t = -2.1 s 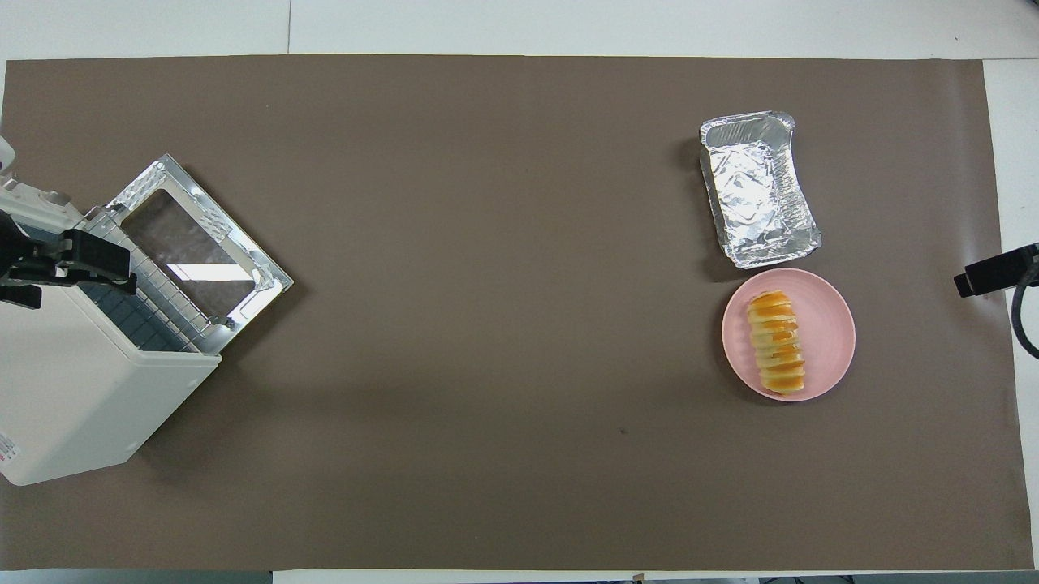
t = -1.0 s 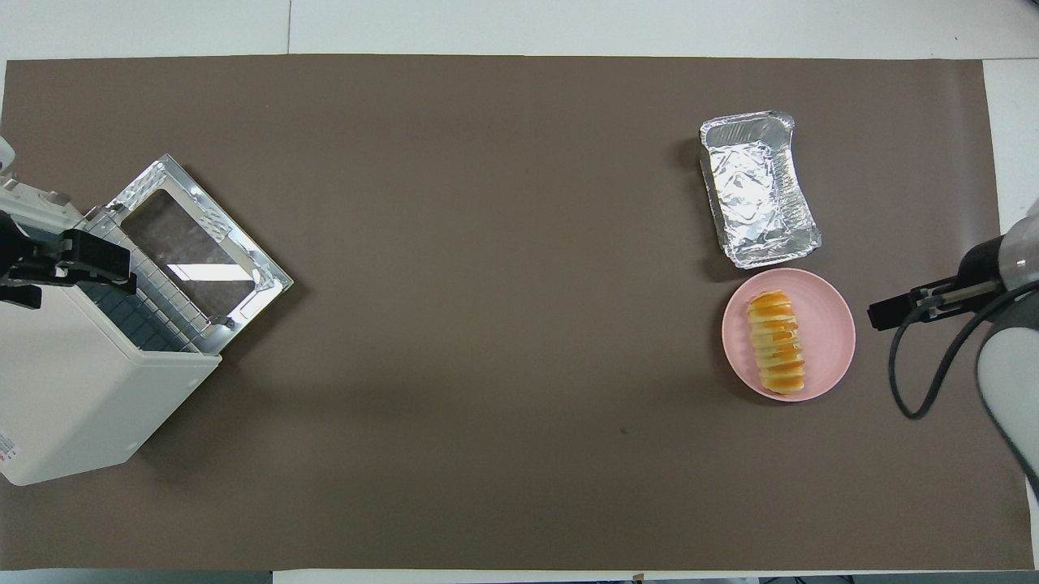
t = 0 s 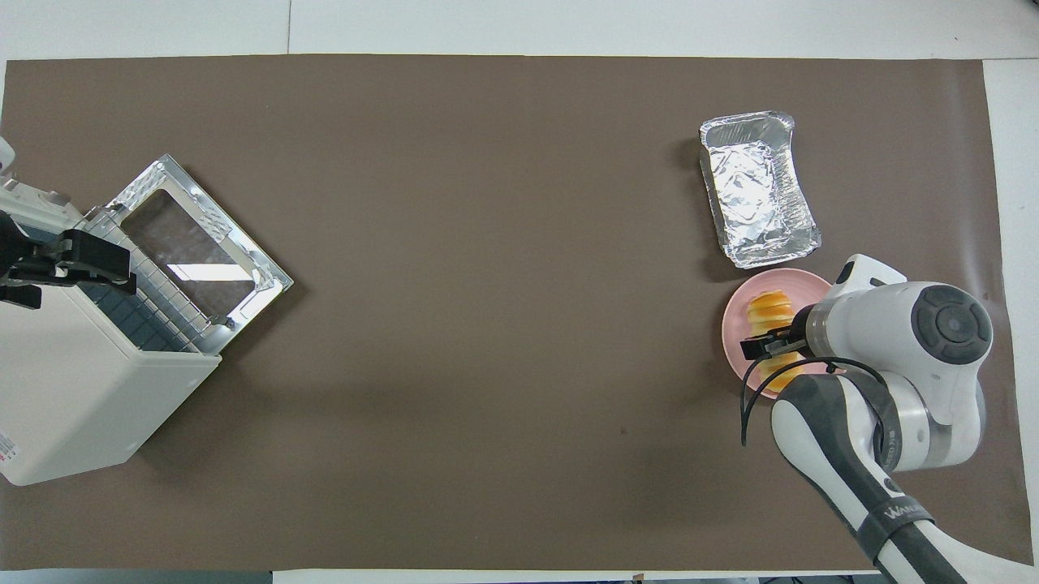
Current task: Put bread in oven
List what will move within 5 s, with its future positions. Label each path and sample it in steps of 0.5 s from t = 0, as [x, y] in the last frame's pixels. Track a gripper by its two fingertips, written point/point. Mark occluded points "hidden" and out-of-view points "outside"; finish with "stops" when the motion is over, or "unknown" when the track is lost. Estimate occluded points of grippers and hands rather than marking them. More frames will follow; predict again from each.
golden bread roll: [776, 342] [775, 342] [773, 342] [789, 325] [813, 220] [766, 186] [748, 183] [744, 192] stops
robot's right gripper: [808, 325]/[752, 342] [795, 324]/[748, 340] [774, 329]/[765, 332] [794, 307]/[788, 309] [813, 206]/[807, 208] [768, 173]/[762, 175] [745, 170]/[740, 171] [766, 174]/[743, 182] [830, 149]/[773, 169] [833, 161]/[780, 181] [804, 180]/[776, 189]

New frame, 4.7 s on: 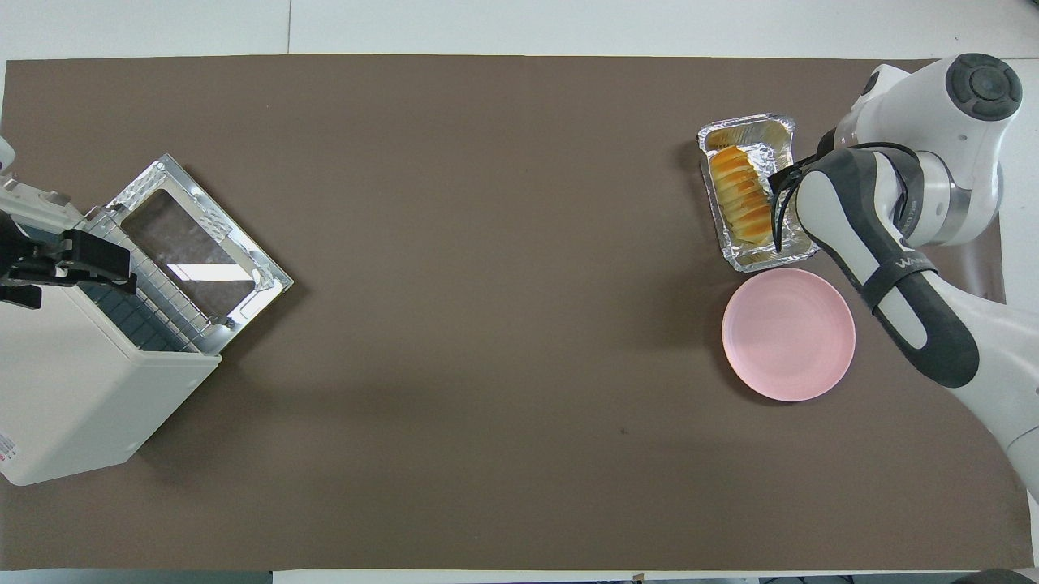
golden bread roll: [742, 195] [742, 195] [747, 199] [718, 198] [573, 225] [456, 283] [458, 298] stops
aluminium foil tray: [758, 193] [758, 193] [763, 194] [730, 191] [580, 221] [460, 285] [461, 300] stops
robot's right gripper: [826, 166]/[776, 185] [791, 186]/[781, 189] [796, 184]/[795, 185] [763, 176]/[761, 176] [587, 223]/[586, 223] [503, 281]/[502, 281] [506, 297]/[501, 296] [564, 273]/[510, 259] [740, 211]/[669, 208] [883, 234]/[809, 247] [971, 285]/[881, 304]

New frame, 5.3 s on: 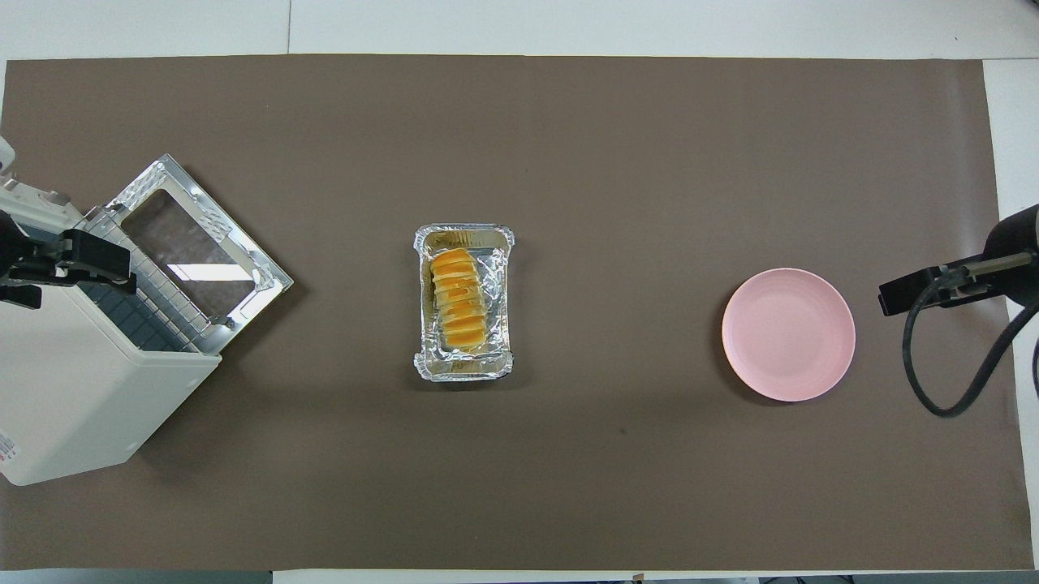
golden bread roll: [458, 298] [458, 298] [458, 298] [458, 298] [458, 298] [440, 294] [281, 234] [168, 234] [118, 271] [110, 290] [110, 294]
aluminium foil tray: [464, 302] [464, 302] [464, 302] [464, 302] [464, 302] [441, 299] [276, 237] [164, 239] [118, 267] [111, 278] [112, 279]
robot's left gripper: [124, 282]/[33, 296] [125, 282]/[34, 296] [277, 256]/[189, 265] [512, 271]/[450, 274] [524, 287]/[489, 291] [492, 287]/[491, 288] [319, 192]/[318, 193] [191, 193]/[190, 194] [151, 227]/[150, 228] [142, 257]/[141, 258] [149, 255]/[134, 264]

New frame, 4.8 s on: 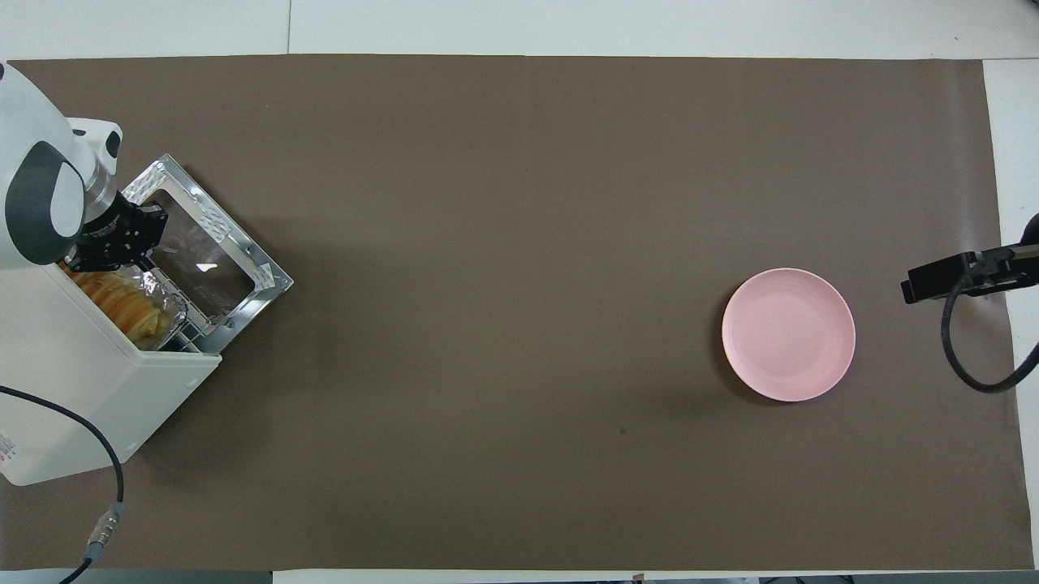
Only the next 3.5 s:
robot's left gripper: [143, 261]/[142, 262] [153, 238]/[108, 264] [119, 175]/[43, 206] [57, 257]/outside [96, 294]/[4, 302] [116, 292]/[29, 301] [127, 289]/[40, 295] [147, 280]/[60, 282]

